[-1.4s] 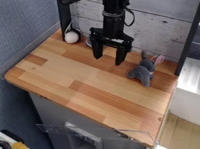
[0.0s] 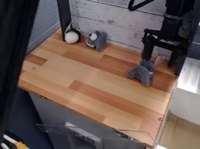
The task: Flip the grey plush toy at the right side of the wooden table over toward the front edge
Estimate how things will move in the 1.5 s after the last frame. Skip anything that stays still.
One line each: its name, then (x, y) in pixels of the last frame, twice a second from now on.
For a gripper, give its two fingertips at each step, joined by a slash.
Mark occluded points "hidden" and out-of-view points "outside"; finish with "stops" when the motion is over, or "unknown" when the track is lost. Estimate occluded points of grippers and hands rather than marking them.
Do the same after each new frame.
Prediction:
grey plush rabbit: (144, 70) (144, 71) (128, 89) (120, 97)
black robot gripper: (146, 59)/(170, 66) (148, 63)/(170, 71) (147, 70)/(167, 78) (148, 74)/(160, 79)

